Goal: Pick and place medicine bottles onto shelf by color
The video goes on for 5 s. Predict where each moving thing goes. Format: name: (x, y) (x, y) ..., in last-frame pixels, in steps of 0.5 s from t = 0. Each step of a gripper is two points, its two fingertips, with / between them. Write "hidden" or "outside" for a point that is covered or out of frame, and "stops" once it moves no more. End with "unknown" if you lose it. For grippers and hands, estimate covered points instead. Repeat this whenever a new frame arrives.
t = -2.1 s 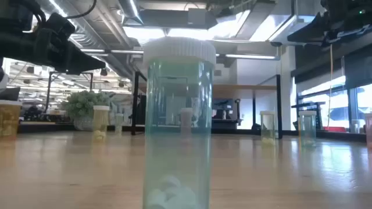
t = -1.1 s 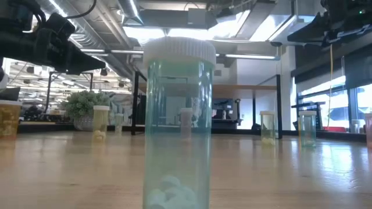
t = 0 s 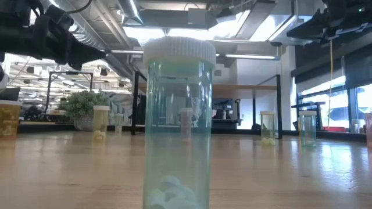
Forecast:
robot's left gripper: (104, 54)/(104, 54) (109, 36)/(109, 36) (102, 30)/(102, 30) (97, 37)/(98, 34) (95, 56)/(100, 46) (112, 45)/(117, 34) (94, 43)/(99, 34) (92, 62)/(98, 55) (97, 77)/(103, 71) (100, 88)/(105, 84) (100, 88)/(105, 84)
robot's right gripper: (286, 34)/(286, 34) (285, 30)/(285, 30) (285, 30)/(285, 30) (285, 30)/(285, 30) (285, 30)/(285, 30) (285, 30)/(285, 30) (286, 31)/(286, 31) (281, 28)/(281, 29) (273, 12)/(273, 12) (267, 8)/(267, 8) (268, 17)/(268, 18)

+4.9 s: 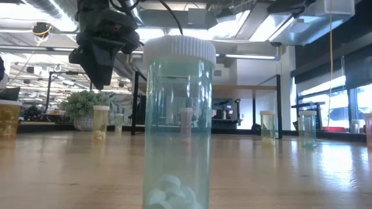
robot's left gripper: (100, 88)/(105, 84) (100, 88)/(105, 84) (100, 88)/(105, 84) (100, 88)/(106, 84) (98, 89)/(106, 84) (94, 96)/(102, 91) (99, 102)/(105, 99) (98, 104)/(103, 101) (100, 113)/(105, 111) stops
robot's right gripper: (267, 13)/(266, 13) (278, 3)/(278, 3) stops

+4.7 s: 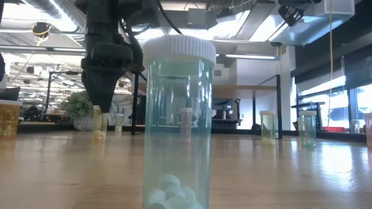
yellow pill bottle: (101, 122) (101, 122) (101, 122) (101, 122) (101, 122) (106, 109) (138, 70) (147, 56) hidden hidden hidden
robot's left gripper: (99, 113)/(103, 111) (99, 113)/(102, 112) (101, 113)/(105, 111) (101, 113)/(104, 111) (100, 113)/(103, 111) (111, 96)/(113, 94) (140, 55)/(143, 51) (150, 45)/(153, 42) (154, 49)/(157, 47) (160, 58)/(163, 57) (155, 71)/(157, 71)
robot's right gripper: (280, 3)/(279, 3) (280, 3)/(279, 3) (280, 3)/(279, 3) (280, 3)/(279, 3) (280, 3)/(279, 3) (279, 3)/(279, 3) (279, 3)/(279, 3) (279, 2)/(278, 2) (272, 9)/(271, 9) stops

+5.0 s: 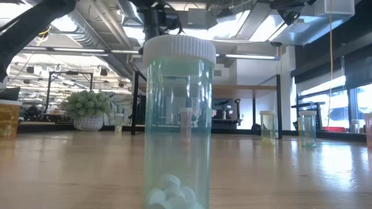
robot's right gripper: (270, 7)/(270, 7) (263, 20)/(263, 21) (263, 21)/(262, 21) stops

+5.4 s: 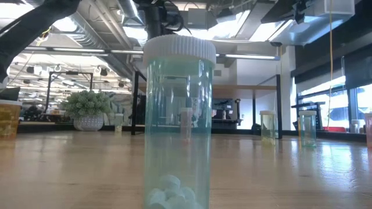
robot's left gripper: (159, 68)/(162, 67) (156, 39)/(159, 36) (158, 9)/(161, 1) outside outside outside outside outside outside outside outside
robot's right gripper: (261, 23)/(261, 23) (261, 23)/(261, 23) (261, 23)/(261, 23) (261, 23)/(261, 23) (260, 19)/(260, 19) outside outside outside outside/(302, 10) (350, 12)/(343, 29) outside

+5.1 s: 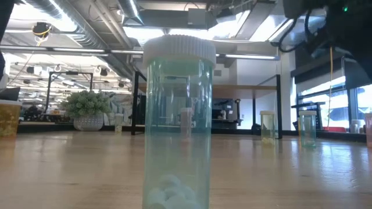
pink pill bottle: (370, 131) (370, 131) (370, 131) (370, 131) (370, 131) (370, 131) (370, 131) (370, 131) (370, 131) (367, 125) (364, 120)
robot's right gripper: outside outside (368, 112)/outside outside outside outside outside outside outside outside (365, 109)/(370, 110)

